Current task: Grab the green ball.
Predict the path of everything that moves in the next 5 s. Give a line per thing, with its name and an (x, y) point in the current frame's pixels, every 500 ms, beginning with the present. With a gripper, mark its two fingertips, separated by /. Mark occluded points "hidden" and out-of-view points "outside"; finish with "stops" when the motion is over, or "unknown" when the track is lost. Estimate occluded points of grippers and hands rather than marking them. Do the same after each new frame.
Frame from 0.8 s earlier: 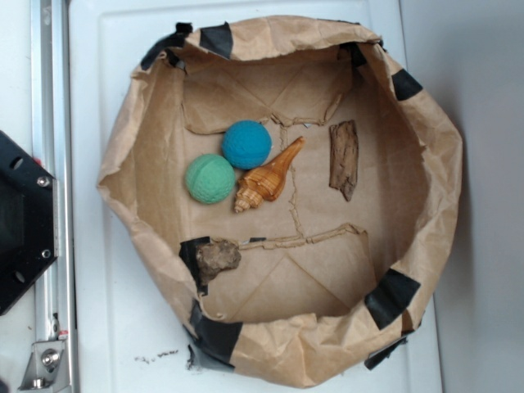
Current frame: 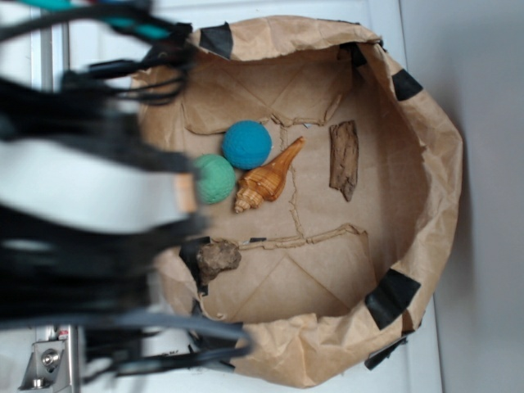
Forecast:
robot's right gripper: (130, 163)/(140, 284) (229, 149)/(242, 249) (189, 130)/(199, 216) (141, 155)/(148, 234) (277, 97)/(288, 174) (273, 117)/(275, 196) (274, 123)/(275, 204) (272, 123)/(273, 207) (239, 129)/(239, 212) (218, 131)/(220, 209) (218, 130)/(219, 203)

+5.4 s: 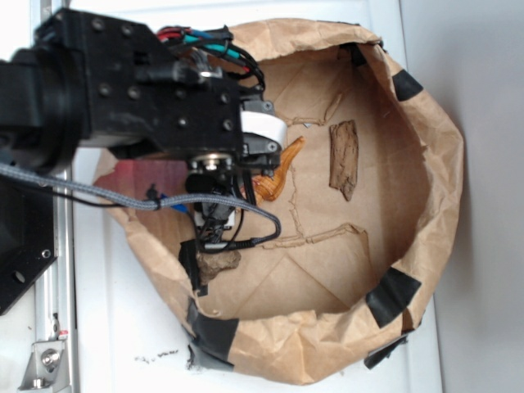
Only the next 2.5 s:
orange spiral seashell: (266, 179) (268, 180) (272, 182) (275, 183) stops
brown rock: (218, 259) (218, 264) (218, 268) stops
robot's right gripper: (219, 130)/(220, 202) (211, 155)/(217, 222) (208, 164)/(215, 230) (212, 173)/(216, 220) (213, 176)/(216, 216) (225, 162)/(221, 206)

